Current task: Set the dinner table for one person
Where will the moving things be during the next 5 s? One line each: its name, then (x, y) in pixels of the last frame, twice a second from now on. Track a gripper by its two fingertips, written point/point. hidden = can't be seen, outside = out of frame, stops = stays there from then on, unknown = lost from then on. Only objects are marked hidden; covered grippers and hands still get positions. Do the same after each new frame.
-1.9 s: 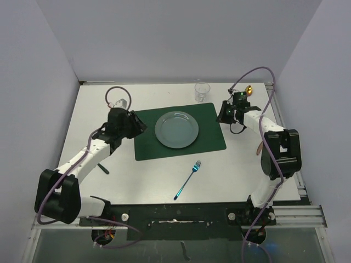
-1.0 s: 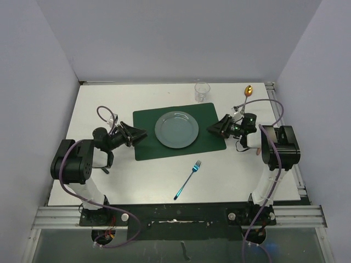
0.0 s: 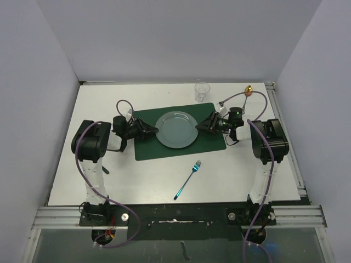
grey-green plate: (177, 129) (177, 129) (177, 129) (177, 129) (177, 129) (177, 129) (179, 129) (186, 117) (200, 125) (210, 132) (211, 138)
robot's left gripper: (156, 132)/(158, 130) (161, 130)/(163, 128) (162, 130)/(163, 127) (162, 130)/(163, 128) (162, 130)/(163, 128) (162, 130)/(163, 129) (163, 130)/(163, 129) (170, 117)/(171, 117) (185, 119)/(186, 118) (198, 129)/(199, 128) (201, 138)/(202, 137)
robot's right gripper: (196, 127)/(198, 128) (195, 125)/(196, 127) (201, 127)/(203, 128) (203, 128)/(205, 129) (194, 126)/(196, 128) (194, 127)/(195, 127) (194, 127)/(196, 127) (204, 116)/(205, 117) (218, 125)/(221, 126) (227, 143)/(231, 145) (225, 156)/(230, 158)

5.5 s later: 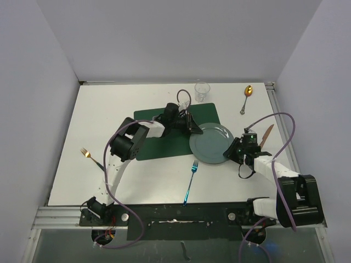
grey-green plate: (212, 143) (212, 142) (212, 144) (213, 147) (216, 150) (220, 153) (222, 153) (227, 156) (228, 158) (227, 158) (226, 157)
dark green placemat: (180, 132) (180, 132) (180, 132) (181, 133) (182, 134) (184, 135) stops
robot's left gripper: (203, 133)/(204, 133) (203, 132)/(204, 132) (203, 133)/(204, 133) (206, 137)/(207, 136) (208, 140)/(209, 139) (211, 142)/(211, 142) (214, 141)/(214, 141) (220, 145)/(220, 144) (219, 145)/(220, 145) (218, 145)/(219, 145) (216, 145)/(217, 144)
robot's right gripper: (224, 154)/(228, 157) (224, 154)/(228, 156) (223, 155)/(228, 158) (221, 158)/(232, 161) (221, 150)/(232, 153) (221, 148)/(231, 151) (221, 147)/(232, 150) (223, 146)/(233, 150) (235, 158)/(241, 161) (237, 155)/(241, 160) (240, 158)/(242, 162)

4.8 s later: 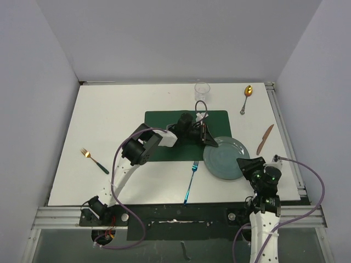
grey-green plate: (227, 158) (223, 154) (215, 144) (214, 143) (214, 144) (214, 145) (216, 144) (219, 142) (225, 143) (230, 144) (231, 147)
robot's left gripper: (217, 145)/(218, 145) (214, 142)/(214, 141) (202, 131)/(203, 130) (204, 133)/(205, 133) (204, 134)/(205, 133) (204, 134)/(205, 134) (204, 134)/(205, 133) (209, 132)/(210, 132) (221, 126)/(222, 126) (226, 133)/(227, 133) (228, 134)/(229, 134)
robot's right gripper: (238, 159)/(240, 163) (240, 163)/(242, 167) (236, 169)/(238, 174) (232, 164)/(235, 169) (232, 162)/(234, 167) (231, 155)/(232, 159) (231, 156)/(231, 157) (235, 153)/(235, 154) (237, 156)/(238, 158) (239, 162)/(240, 164) (240, 164)/(240, 165)

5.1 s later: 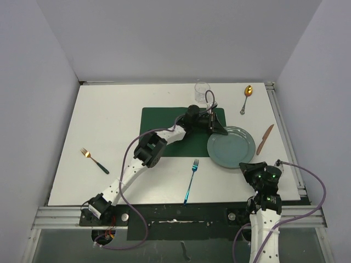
grey-green plate: (231, 147) (230, 148) (230, 147) (229, 147) (226, 150) (226, 150) (227, 149) (226, 146) (224, 144) (223, 141) (224, 131)
dark green placemat: (183, 132) (183, 132) (183, 132) (182, 132) (182, 133) (181, 133) (179, 135) (177, 136) (172, 139) (167, 142) (168, 135)
robot's left gripper: (228, 135)/(229, 134) (228, 135)/(228, 135) (229, 133)/(229, 132) (228, 133)/(228, 133) (226, 136)/(226, 135) (224, 136)/(225, 135) (223, 137)/(223, 136) (221, 136)/(221, 135) (215, 138)/(215, 137) (210, 139)/(210, 138) (211, 130)/(212, 129)
robot's right gripper: (240, 164)/(240, 166) (237, 167)/(237, 169) (236, 165)/(237, 168) (235, 166)/(236, 169) (230, 170)/(231, 172) (231, 169)/(231, 172) (235, 160)/(236, 164) (236, 155)/(237, 157) (237, 149)/(238, 151) (237, 137)/(238, 139) (237, 126)/(238, 128)

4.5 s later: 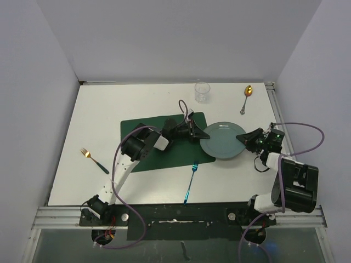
grey-green plate: (223, 140) (225, 130) (225, 126) (223, 129) (220, 133) (219, 134) (219, 134) (219, 135) (219, 137) stops
dark green placemat: (167, 142) (168, 135) (168, 133) (166, 136) (162, 140) (161, 140) (161, 140) (161, 140) (162, 140) (163, 138) (164, 136)
robot's left gripper: (210, 139)/(210, 138) (212, 129)/(212, 128) (211, 128)/(212, 127) (209, 132)/(209, 131) (205, 137)/(205, 136) stops
robot's right gripper: (237, 137)/(238, 138) (237, 125)/(238, 127) (236, 121)/(238, 123) (233, 124)/(235, 126) (230, 128)/(231, 129) (228, 128)/(229, 130) (228, 126)/(231, 131) (230, 126)/(234, 131) (238, 127)/(243, 132) (251, 121)/(257, 126) (248, 121)/(254, 126)

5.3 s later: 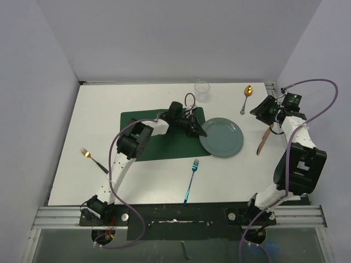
grey-green plate: (222, 138) (222, 138) (220, 137) (220, 135) (221, 135) (222, 136) (224, 138) (230, 148) (234, 156) (233, 157) (217, 153)
dark green placemat: (165, 134) (164, 135) (162, 135) (161, 135) (161, 135) (161, 135) (161, 135) (166, 136) (171, 137) (169, 138) (157, 136)
robot's left gripper: (205, 137)/(206, 136) (204, 137)/(205, 136) (202, 136)/(204, 136) (200, 134)/(202, 134) (201, 134)/(203, 134) (201, 136)/(204, 137) (201, 138)/(204, 139) (209, 143)/(212, 145) (214, 148)/(217, 150) (212, 147)/(216, 149) (196, 144)/(198, 144)
robot's right gripper: (251, 112)/(257, 117) (250, 117)/(255, 122) (249, 119)/(254, 124) (249, 120)/(254, 125) (249, 121)/(254, 125) (248, 123)/(253, 128) (247, 124)/(253, 128) (247, 125)/(252, 130) (246, 127)/(252, 131) (236, 130)/(242, 134) (218, 134)/(224, 137)

